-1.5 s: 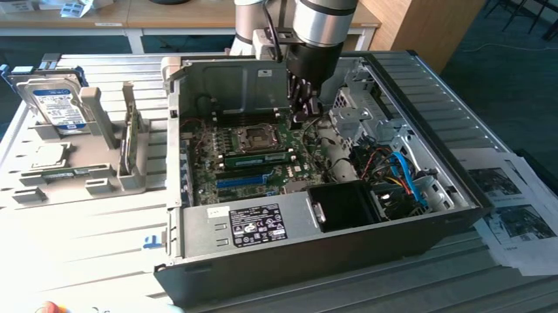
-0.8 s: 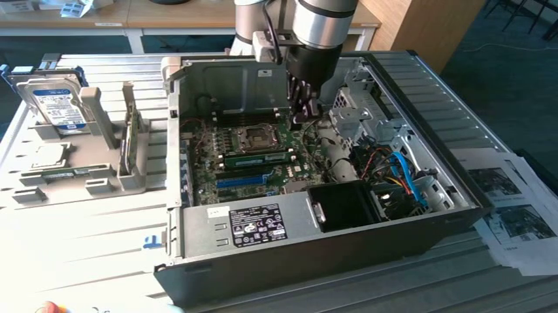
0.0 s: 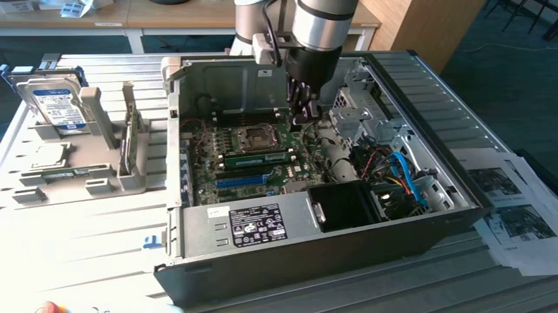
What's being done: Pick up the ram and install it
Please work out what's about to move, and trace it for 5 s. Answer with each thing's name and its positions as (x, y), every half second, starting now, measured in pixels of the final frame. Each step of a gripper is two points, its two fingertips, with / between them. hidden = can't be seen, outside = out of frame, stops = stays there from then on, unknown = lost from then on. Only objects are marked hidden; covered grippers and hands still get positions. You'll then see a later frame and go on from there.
gripper: (316, 153)/(316, 153) (316, 154)/(316, 154) (316, 154)/(316, 154) (316, 155)/(316, 155) (316, 156)/(316, 156) (315, 157)/(315, 157) (315, 159)/(315, 159) (315, 160)/(315, 160) stops

